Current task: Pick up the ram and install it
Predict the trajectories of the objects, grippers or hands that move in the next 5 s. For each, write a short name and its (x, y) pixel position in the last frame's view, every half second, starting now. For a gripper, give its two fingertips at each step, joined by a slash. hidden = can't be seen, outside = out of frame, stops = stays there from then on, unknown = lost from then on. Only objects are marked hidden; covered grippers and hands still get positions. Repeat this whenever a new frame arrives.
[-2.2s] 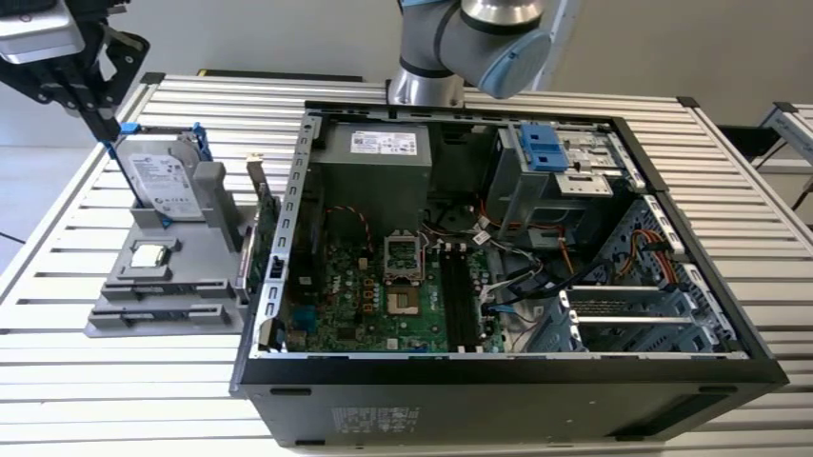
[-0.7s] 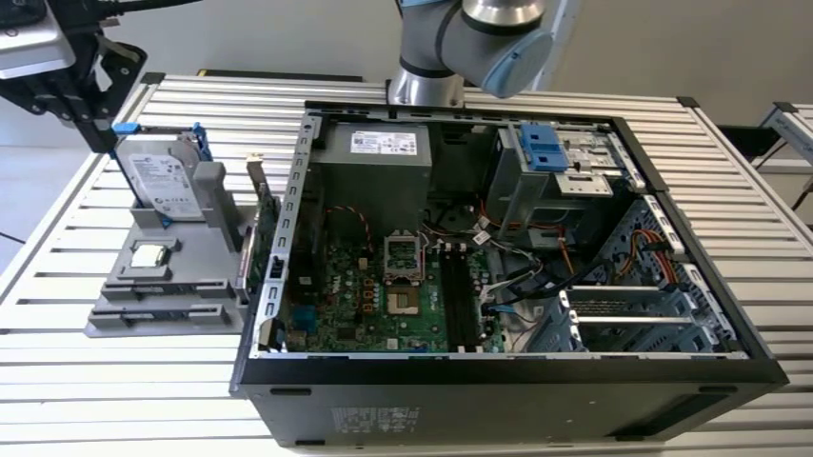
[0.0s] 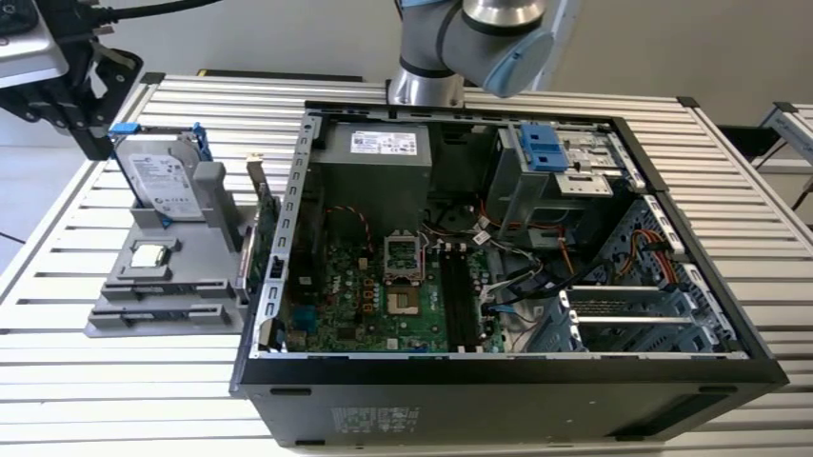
gripper: (103, 154)/(103, 154) (99, 160)/(99, 160) (96, 165)/(96, 165) (93, 172)/(93, 172) (91, 176)/(91, 176) (92, 176)/(92, 176) (93, 177)/(93, 177) (91, 180)/(91, 180) stops

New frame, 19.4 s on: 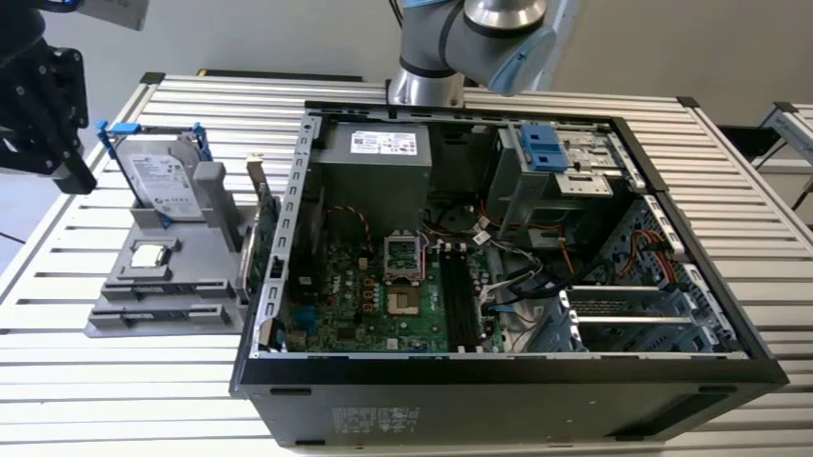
gripper: (81, 189)/(81, 189) (81, 189)/(81, 189) (81, 189)/(81, 189) (81, 189)/(81, 189) (81, 189)/(81, 189) (82, 189)/(82, 189) (82, 189)/(82, 189) (89, 143)/(56, 218) (89, 143)/(56, 218) (92, 144)/(54, 219) (95, 146)/(53, 221)

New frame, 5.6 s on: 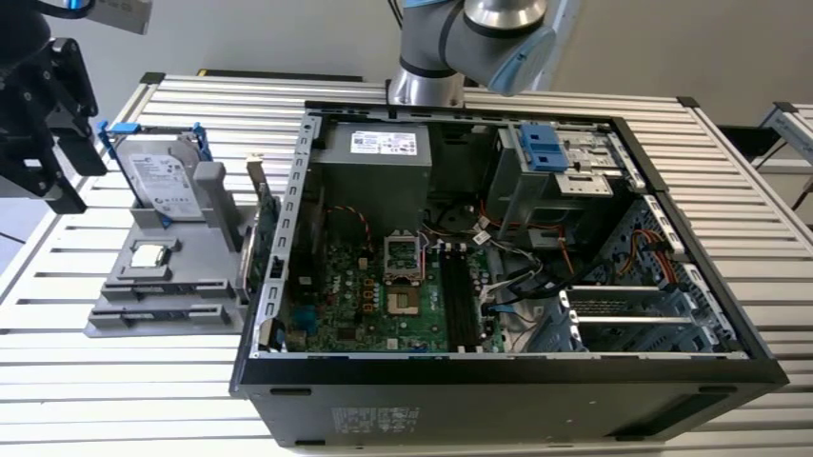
gripper: (96, 147)/(54, 222) (98, 149)/(56, 223) (100, 152)/(58, 226) (103, 156)/(62, 230) (105, 160)/(65, 234) (107, 164)/(69, 238) (110, 168)/(71, 241) (112, 172)/(75, 245) (114, 175)/(78, 249) (116, 179)/(81, 252) (118, 182)/(83, 255)

